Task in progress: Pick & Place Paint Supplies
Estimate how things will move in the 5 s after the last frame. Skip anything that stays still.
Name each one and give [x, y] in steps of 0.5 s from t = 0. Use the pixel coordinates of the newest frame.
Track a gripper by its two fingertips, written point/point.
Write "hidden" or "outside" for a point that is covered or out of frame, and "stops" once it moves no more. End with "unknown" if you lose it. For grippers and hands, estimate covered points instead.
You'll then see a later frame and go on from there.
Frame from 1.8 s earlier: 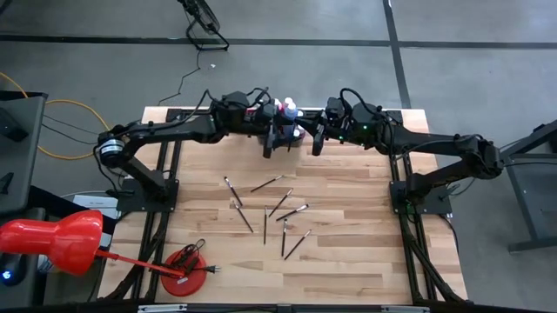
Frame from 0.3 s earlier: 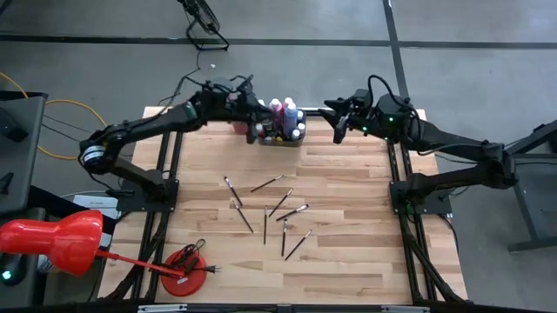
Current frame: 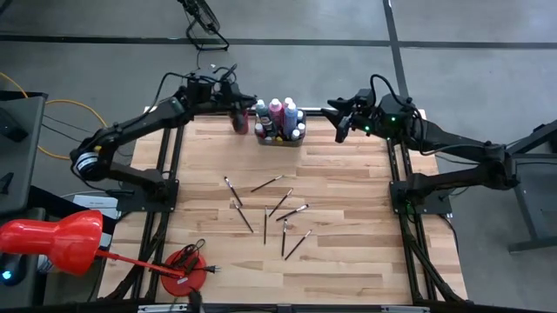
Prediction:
robot's left gripper: [256, 100]/[257, 101] [244, 99]/[244, 99] [239, 101]/[242, 105] [241, 103]/[245, 108] [246, 109]/[248, 115] [244, 107]/[245, 114] [244, 108]/[245, 115] stops
robot's right gripper: [321, 109]/[327, 102] [321, 110]/[327, 103] [320, 117]/[325, 111] [317, 139]/[322, 137] [300, 198]/[308, 200] [301, 221]/[309, 227] [303, 225]/[312, 230] [305, 221]/[315, 225] [307, 226]/[316, 231] [307, 230]/[316, 235] [310, 233]/[311, 233]

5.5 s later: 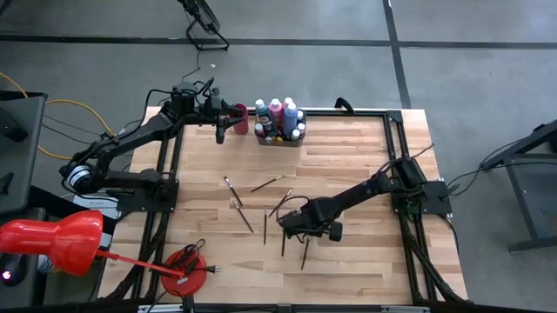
thin black paintbrush: [305, 251] [301, 214] [291, 177] [273, 142] [270, 139] [267, 136] [267, 136] [260, 122] [240, 109] [235, 110] [235, 115]
robot's left gripper: [243, 112]/[244, 119] [244, 116]/[245, 123] [254, 132]/[252, 139] [267, 133]/[263, 143] [271, 123]/[268, 132] [270, 123]/[269, 128] [270, 126]/[270, 127] [265, 119]/[265, 120] [241, 93]/[241, 93] [235, 102]/[236, 102] [232, 100]/[234, 103]
robot's right gripper: [309, 228]/[309, 228] [302, 198]/[302, 198] [285, 150]/[285, 150] [271, 123]/[271, 123] [264, 122]/[265, 122] [264, 118]/[264, 118] [264, 118]/[264, 118] [275, 118]/[279, 112] [286, 121]/[292, 113] stops

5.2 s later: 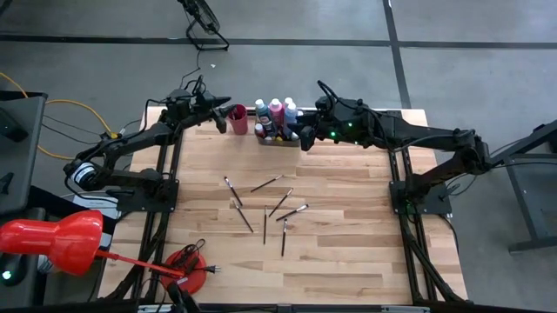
thick black paintbrush: [292, 213] [292, 213] [292, 213] [292, 213] [292, 213] [292, 213] [292, 213] [290, 214] [286, 207] [278, 188] [262, 151]
robot's left gripper: [231, 99]/[236, 106] [232, 97]/[237, 106] [234, 100]/[239, 109] [236, 103]/[239, 112] [236, 104]/[240, 113] [236, 103]/[240, 113] [236, 103]/[240, 113] [240, 102]/[241, 113] [247, 111]/[246, 125] [251, 125]/[250, 138] [257, 136]/[255, 144]
robot's right gripper: [289, 124]/[296, 118] [298, 142]/[307, 141] [304, 177]/[316, 179] [305, 201]/[308, 190] [309, 210]/[307, 199] [307, 211]/[306, 205] [306, 210]/[306, 210] [310, 214]/[310, 214] [310, 220]/[310, 220] [297, 199]/[297, 199] [274, 167]/[274, 167]

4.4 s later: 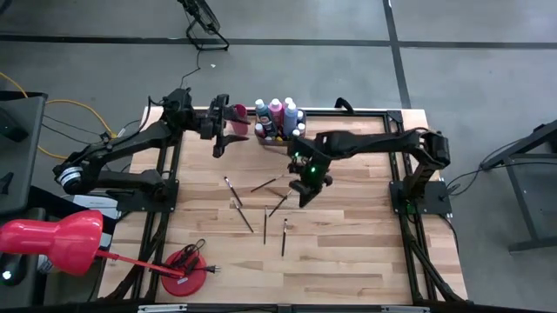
thick black paintbrush: [282, 197] [262, 152] [260, 148] [258, 143] [257, 139] [244, 117] [237, 101] [238, 100] [238, 106] stops
robot's left gripper: [250, 124]/[249, 138] [256, 134]/[255, 143] [261, 143]/[258, 147] [260, 142]/[260, 142] [255, 131]/[255, 132] [239, 106]/[240, 107] [243, 99]/[243, 100] [242, 102]/[242, 103] [239, 107]/[239, 108] stops
robot's right gripper: [301, 207]/[301, 207] [276, 170]/[276, 170] [270, 164]/[270, 164] [269, 165]/[269, 165] [270, 158]/[270, 158] [269, 151]/[269, 151] stops

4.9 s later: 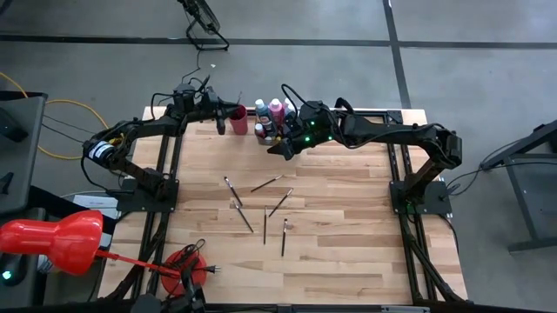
thick black paintbrush: [238, 105] [237, 111] [237, 116] stops
thin black paintbrush: [280, 203] [280, 203] [280, 203] [280, 203] [280, 203] [280, 203] [280, 203] [280, 203] [284, 205] [289, 201] [289, 188]
robot's right gripper: [268, 151]/[268, 151] [275, 157]/[275, 157] [294, 165]/[294, 165] [294, 170]/[294, 170] [290, 189]/[291, 189] [288, 187]/[296, 191] [289, 188]/[295, 192] [289, 190]/[294, 194] [294, 192]/[294, 192] [295, 187]/[295, 187] [290, 168]/[290, 168]

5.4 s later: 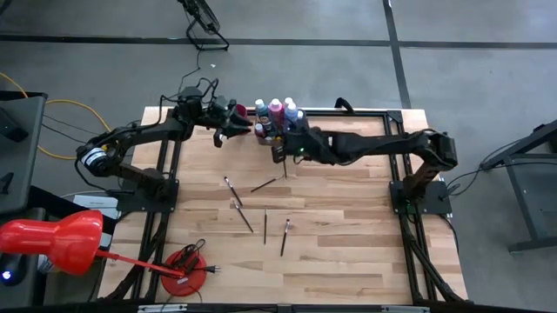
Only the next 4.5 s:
thin black paintbrush: [284, 163] [266, 135] [268, 133] [269, 131] [269, 130] [262, 122] [250, 119] [238, 115] stops
robot's left gripper: [252, 125]/[250, 130] [266, 117]/[262, 127] [270, 115]/[267, 125] [271, 119]/[270, 124] [270, 121]/[270, 122] [258, 108]/[258, 108] [240, 90]/[240, 91] [240, 97]/[242, 101] stops
robot's right gripper: [280, 140]/[281, 140] [270, 118]/[270, 118] [267, 114]/[267, 114] [267, 111]/[267, 111] [267, 111]/[267, 111] [275, 106]/[280, 100] [281, 109]/[288, 100] [287, 123]/[296, 117] [290, 159]/[301, 159] [284, 198]/[296, 200]

